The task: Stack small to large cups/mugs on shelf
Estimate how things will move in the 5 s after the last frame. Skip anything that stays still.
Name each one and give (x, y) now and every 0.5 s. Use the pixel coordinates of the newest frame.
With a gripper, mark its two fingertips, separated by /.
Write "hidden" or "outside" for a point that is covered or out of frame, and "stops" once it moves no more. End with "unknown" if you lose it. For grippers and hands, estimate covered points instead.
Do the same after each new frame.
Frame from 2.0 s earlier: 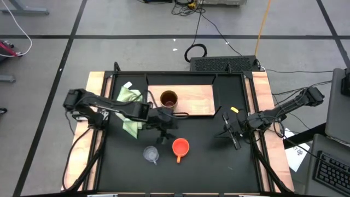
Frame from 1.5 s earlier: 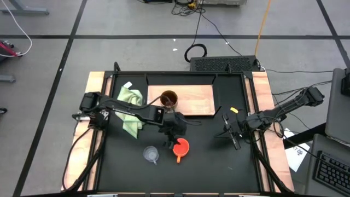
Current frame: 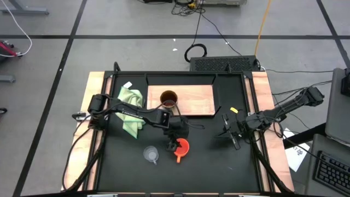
orange mug: (180, 148) (180, 149) (179, 149) (182, 143) (174, 138) (165, 141) (164, 136) (169, 128) (175, 110) (187, 102) (195, 94)
left gripper: (181, 147)/(184, 140) (181, 144)/(183, 140) (182, 142)/(183, 140) (184, 136)/(185, 134) (175, 129)/(176, 127) (165, 132)/(165, 130) (161, 127)/(162, 126) (165, 118)/(165, 116) (173, 100)/(173, 98) (187, 92)/(187, 90) (195, 86)/(195, 84)

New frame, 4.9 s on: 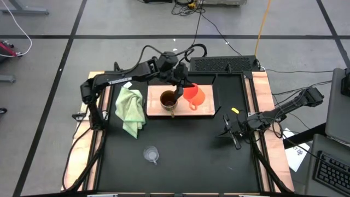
orange mug: (194, 95) (196, 91) (192, 97) (188, 101) (189, 102) (190, 103) (190, 104) stops
left gripper: (195, 86)/(195, 85) (197, 83)/(197, 82) (193, 88)/(193, 87) (190, 93)/(190, 91) (191, 94)/(191, 92) (191, 95)/(192, 93) (192, 97)/(192, 95) (191, 97)/(192, 96) (192, 99)/(192, 97) stops

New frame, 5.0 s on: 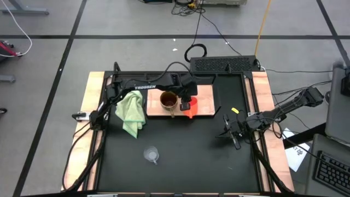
left gripper: (191, 101)/(191, 95) (188, 98)/(188, 92) (184, 95)/(185, 90) (178, 96)/(179, 91) (161, 111)/(162, 108) (150, 122)/(150, 120) (146, 127)/(147, 125) (146, 129)/(146, 127) (145, 131)/(146, 129) stops
right gripper: (216, 136)/(217, 138) (216, 136)/(217, 138) (216, 136)/(217, 138) (216, 136)/(217, 138) (216, 136)/(217, 138) (216, 136)/(217, 138) (216, 136)/(218, 138) (217, 136)/(218, 138) (216, 136)/(217, 138) (216, 137)/(217, 139) (201, 148)/(203, 150)

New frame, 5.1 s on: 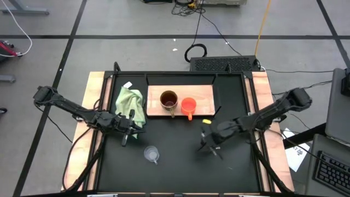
left gripper: (144, 133)/(145, 131) (144, 133)/(145, 131) (145, 133)/(145, 131) (145, 133)/(145, 131) (145, 133)/(145, 130) (145, 133)/(145, 131) (145, 133)/(145, 130) (145, 133)/(145, 131) (137, 143)/(140, 139) (142, 148)/(147, 141) (148, 151)/(152, 145)
right gripper: (197, 150)/(199, 153) (179, 159)/(181, 161) (172, 155)/(178, 161) (173, 153)/(180, 160) (189, 146)/(195, 153) (207, 134)/(211, 142) (212, 129)/(215, 135) (213, 126)/(214, 127) stops

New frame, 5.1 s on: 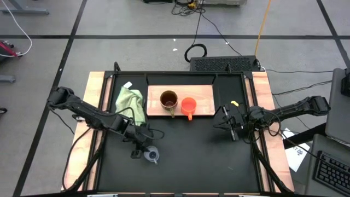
small clear plastic mug: (151, 154) (151, 154) (151, 154) (151, 154) (150, 155) (148, 156) (147, 150) (144, 147) (145, 144) (153, 143) (166, 147)
left gripper: (149, 152)/(153, 146) (149, 152)/(153, 147) (150, 153)/(154, 147) (151, 152)/(153, 148) (150, 152)/(152, 149) (147, 153)/(149, 150) (147, 144)/(148, 142) (144, 140)/(145, 138) (144, 136)/(145, 135) (151, 136)/(152, 134) (167, 139)/(167, 138)

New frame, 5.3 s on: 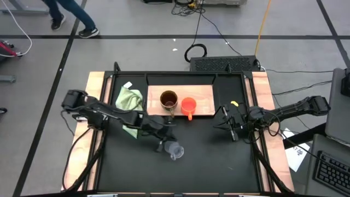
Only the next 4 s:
small clear plastic mug: (174, 149) (179, 153) (178, 153) (178, 154) (177, 156) (177, 157) stops
left gripper: (176, 142)/(177, 140) (180, 147)/(182, 146) (179, 147)/(181, 146) (179, 149)/(181, 147) (178, 151)/(180, 148) (177, 153)/(180, 150) (177, 147)/(179, 144) (176, 142)/(179, 139) (176, 136)/(178, 133)

